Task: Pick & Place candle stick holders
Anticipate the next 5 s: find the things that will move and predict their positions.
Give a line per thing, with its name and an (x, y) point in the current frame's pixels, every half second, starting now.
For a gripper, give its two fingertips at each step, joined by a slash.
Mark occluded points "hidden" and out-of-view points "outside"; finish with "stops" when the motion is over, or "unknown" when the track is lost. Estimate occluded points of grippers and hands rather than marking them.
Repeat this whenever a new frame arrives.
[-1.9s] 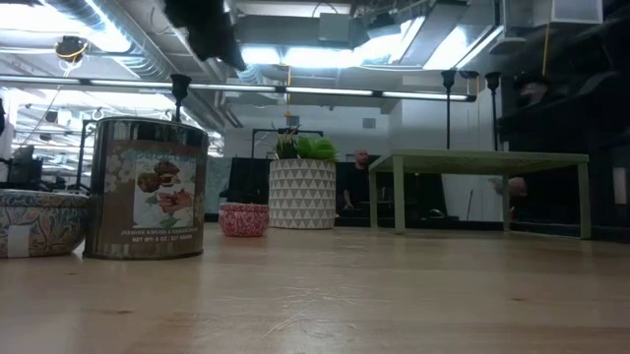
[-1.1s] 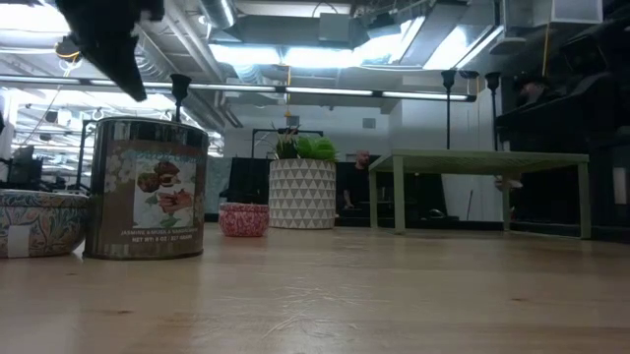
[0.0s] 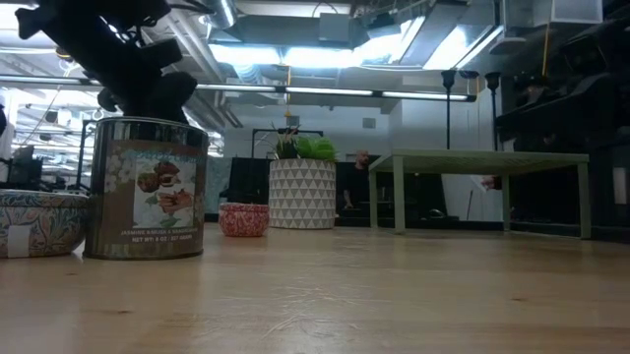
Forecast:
black candlestick holder: (177, 153) (177, 153) (200, 137) (228, 103) (272, 74) (319, 62) (360, 57) (384, 65) (392, 80) (391, 93) (389, 106)
robot's left gripper: (181, 135)/(192, 137) (188, 141)/(189, 141) (202, 133)/(203, 133) (235, 91)/(235, 91) (280, 54)/(280, 54) (331, 46)/(331, 46) (369, 44)/(370, 44) (392, 52)/(392, 52) (396, 76)/(397, 76) (393, 86)/(394, 86) (392, 95)/(393, 95)

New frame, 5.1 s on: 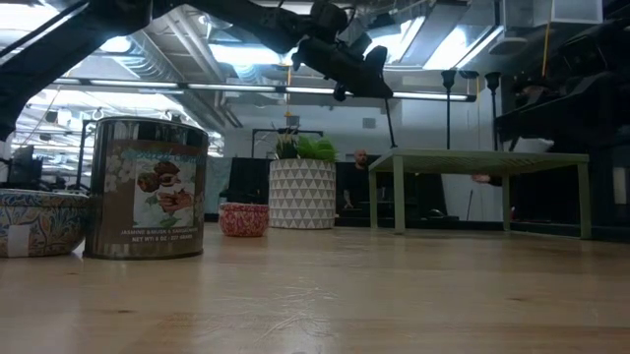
black candlestick holder: (389, 108) (402, 111) stops
robot's left gripper: (392, 94)/(393, 94) (390, 95)/(395, 93) (386, 101)/(393, 99) (388, 95)/(392, 95) (385, 91)/(387, 92) (371, 93)/(373, 93) (326, 87)/(328, 86) (303, 121)/(305, 121) (302, 123)/(307, 120) (278, 141)/(284, 136) (256, 192)/(267, 189)
robot's right gripper: (521, 116)/(498, 121) (521, 116)/(498, 121) (521, 116)/(498, 121) (521, 120)/(498, 124) (522, 129)/(498, 132) stops

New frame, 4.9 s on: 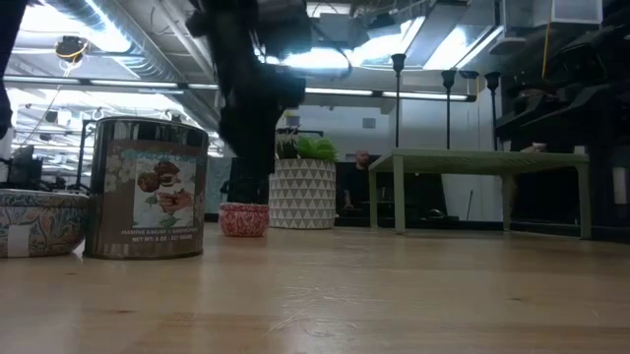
red patterned candle tin: (243, 219) (234, 211) (231, 219) (223, 219) (224, 214) (239, 205) (254, 195) (293, 159) (368, 86) (402, 89) (409, 101)
robot's left gripper: (260, 180)/(270, 175) (241, 217)/(254, 218) (243, 206)/(254, 208) (221, 206)/(232, 210) (207, 216)/(217, 223) (210, 216)/(220, 224) (223, 213)/(231, 219) (295, 158)/(304, 155) (362, 86)/(375, 80) (394, 90)/(409, 83) (402, 102)/(418, 95)

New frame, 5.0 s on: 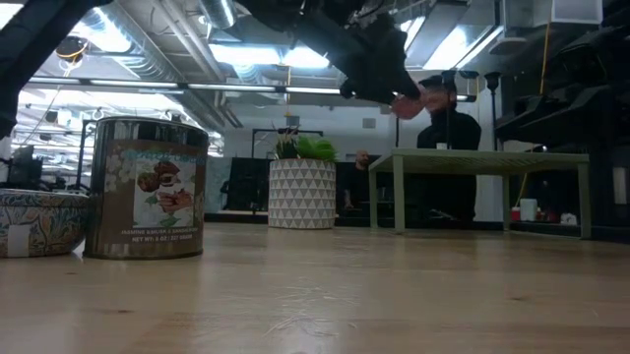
red patterned candle tin: (409, 101) (406, 133) (406, 133) (406, 137) stops
robot's left gripper: (402, 102)/(418, 95) (398, 131)/(416, 127) (400, 133)/(417, 129) (398, 134)/(418, 129) (389, 113)/(408, 110) (366, 90)/(382, 90) (282, 91)/(292, 84) (115, 114)/(115, 105) outside (2, 199)/(2, 199) (102, 208)/(102, 208)

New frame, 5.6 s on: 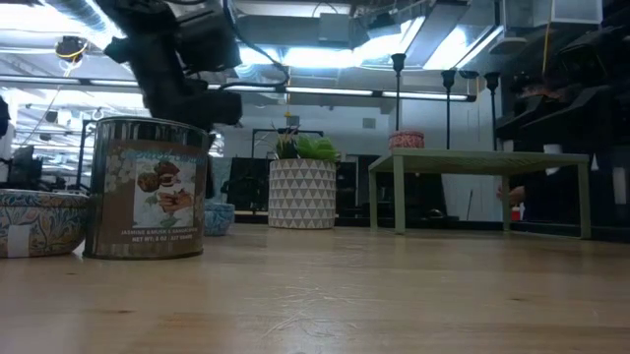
blue patterned candle tin: (210, 219) (211, 219) (215, 219) (246, 220) (271, 222) (282, 222) (310, 223) (408, 225) (440, 226) stops
metal can with brown label: (147, 189) (147, 189) (147, 189) (147, 189) (147, 189) (147, 189) (147, 189) (147, 189) (147, 189) (147, 189) (181, 190)
robot's left gripper: (212, 199)/(212, 199) (213, 197)/(213, 197) (207, 199)/(207, 199) (252, 208)/(252, 208) (298, 188)/(298, 188) (248, 186)/(248, 186) (256, 240)/(256, 240) (410, 153)/(410, 153) (346, 94)/(346, 94) (152, 97)/(152, 97) (74, 159)/(74, 159)

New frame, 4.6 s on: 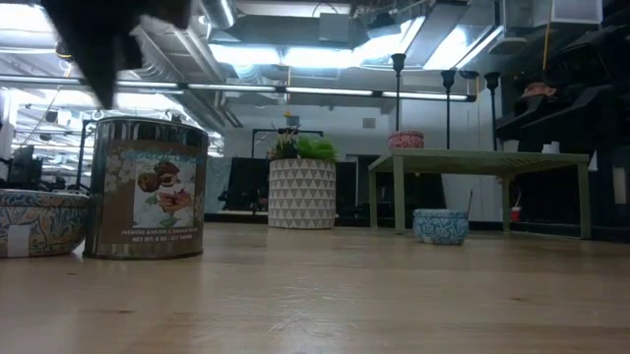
metal can with brown label: (147, 189) (193, 191) (349, 197) (443, 201) stops
multicolored patterned candle tin: (30, 223) (30, 223) (30, 223) (30, 223) (30, 223) (30, 223) (69, 224) (234, 224) (301, 223) (311, 223) (353, 223)
robot's left gripper: (108, 109)/(108, 109) (118, 190)/(118, 190) (382, 191)/(382, 191) (308, 128)/(308, 128) (83, 122)/(83, 122) (0, 178)/(0, 178) (73, 219)/(72, 219) (284, 212)/(284, 212) (342, 164)/(342, 164) (274, 187)/(274, 187) (326, 228)/(326, 228)

